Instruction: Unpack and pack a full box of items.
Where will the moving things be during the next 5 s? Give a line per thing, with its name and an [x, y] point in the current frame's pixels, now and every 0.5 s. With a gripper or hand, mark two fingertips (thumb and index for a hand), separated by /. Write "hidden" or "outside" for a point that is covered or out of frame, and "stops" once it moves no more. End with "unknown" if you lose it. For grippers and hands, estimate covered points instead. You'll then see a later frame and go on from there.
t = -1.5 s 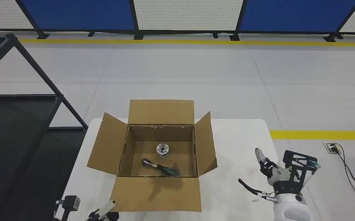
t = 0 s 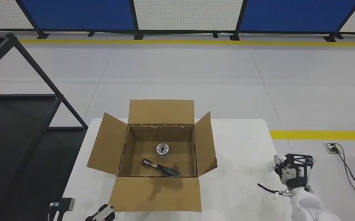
small white bottle: [278, 164] [259, 149] [249, 146] [213, 144] [175, 135] [157, 138] [200, 133] [189, 141] hidden hidden hidden
robot's left gripper: [111, 209]/[110, 208] [107, 209]/[104, 207] [90, 206]/[81, 202] [95, 205]/[88, 201] [88, 208]/[78, 204] [88, 208]/[78, 203] [93, 204]/[84, 200] [95, 203]/[87, 198] [86, 204]/[73, 199] [84, 206]/[71, 201] [87, 205]/[75, 200]
robot's right gripper: [276, 156]/[284, 156] [267, 141]/[272, 141] [252, 138]/[258, 137] [222, 138]/[227, 136] [172, 125]/[176, 122] [148, 138]/[151, 134] [194, 124]/[198, 121] [192, 133]/[197, 130] [152, 135]/[156, 132] [169, 127]/[172, 125] [170, 130]/[174, 128]

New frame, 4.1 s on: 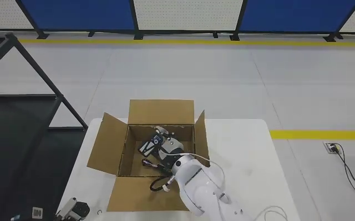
robot's left gripper: [85, 205]/[72, 200] [84, 206]/[71, 201] [87, 206]/[74, 201] [88, 205]/[75, 200] [88, 206]/[75, 201] [91, 205]/[79, 201] [92, 207]/[80, 204] [87, 195]/[74, 193] [85, 188]/[79, 187] [75, 181]/[62, 180] [63, 177]/[58, 171]
robot's right gripper: [154, 132]/[157, 129] [170, 128]/[173, 126] [173, 133]/[176, 131] [175, 136]/[179, 134] [163, 142]/[187, 131] [152, 148]/[183, 128] [149, 153]/[181, 127] [164, 135]/[178, 126] [172, 129]/[183, 123] [194, 110]/[217, 115] [213, 109]/[230, 123]

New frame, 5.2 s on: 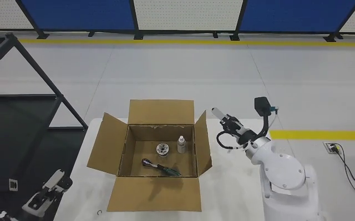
robot's left gripper: [66, 177]/[60, 172] [86, 164]/[87, 153] [108, 163]/[108, 154] [127, 170]/[130, 159] [133, 170]/[137, 157] [134, 171]/[138, 157] [131, 165]/[131, 147] [136, 163]/[137, 144] [135, 162]/[136, 143] [132, 161]/[129, 142] [115, 164]/[104, 150]
robot's right gripper: [212, 109]/[229, 124] [199, 123]/[208, 143] [174, 130]/[186, 147] [157, 135]/[175, 148] [154, 139]/[175, 152] [155, 141]/[176, 155] [154, 142]/[174, 155] [155, 142]/[174, 156] [155, 142]/[175, 156] [154, 140]/[173, 154] [171, 151]/[184, 163]

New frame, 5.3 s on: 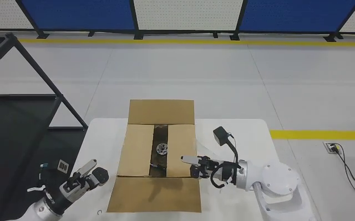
brown cardboard box: [158, 155] [158, 155] [158, 155] [158, 155] [158, 155] [159, 156] [158, 161] [158, 165] stops
robot's left gripper: [106, 173]/[93, 161] [106, 167]/[93, 155] [100, 140]/[93, 127] [100, 129]/[96, 115] [100, 129]/[96, 115] [100, 129]/[96, 115] [100, 129]/[96, 115] [100, 129]/[96, 115] [100, 129]/[97, 115] [112, 122]/[117, 117] [117, 118]/[125, 114]
robot's right gripper: [182, 157]/[192, 169] [182, 168]/[193, 176] [198, 187]/[205, 197] [196, 181]/[209, 198] [200, 183]/[203, 195] [193, 188]/[194, 191] [193, 198]/[193, 198] [193, 209]/[193, 209] [200, 195]/[200, 202] [213, 200]/[209, 203] [218, 208]/[215, 211]

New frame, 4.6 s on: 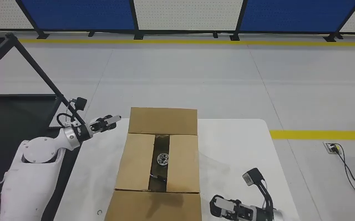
brown cardboard box: [158, 166] [158, 166] [158, 166] [158, 166] [158, 166] [159, 166] [158, 173] [158, 176] [158, 173] [159, 168] [159, 168]
robot's left gripper: [114, 120]/[120, 117] [117, 118]/[125, 114] [121, 121]/[129, 116] [126, 121]/[136, 115] [129, 120]/[136, 116] [130, 120]/[138, 120] [128, 124]/[135, 129] [127, 127]/[131, 136] [130, 133]/[131, 145] [133, 137]/[133, 149] [133, 138]/[132, 150]
robot's right gripper: [215, 201]/[211, 204] [218, 208]/[215, 211] [217, 209]/[215, 212] [232, 216]/[224, 217] [226, 220]/outside outside outside outside outside [187, 192]/[187, 193] [177, 161]/[182, 168]

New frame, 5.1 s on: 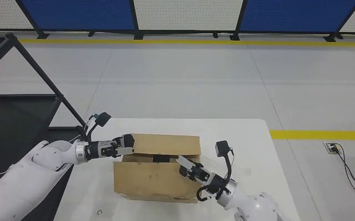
robot's left gripper: [133, 140]/[132, 151] [133, 141]/[133, 152] [133, 140]/[133, 150] [128, 132]/[121, 133] [132, 139]/[124, 137] [133, 152]/[130, 146] [134, 156]/[133, 150] [134, 157]/[135, 151] stops
robot's right gripper: [178, 158]/[183, 165] [186, 144]/[190, 155] [183, 142]/[188, 156] [178, 145]/[185, 160] [177, 146]/[183, 161] [176, 144]/[182, 159] [178, 142]/[183, 158] [197, 142]/[196, 158] [225, 156]/[220, 174] [221, 162]/[211, 180] [223, 152]/[210, 168]

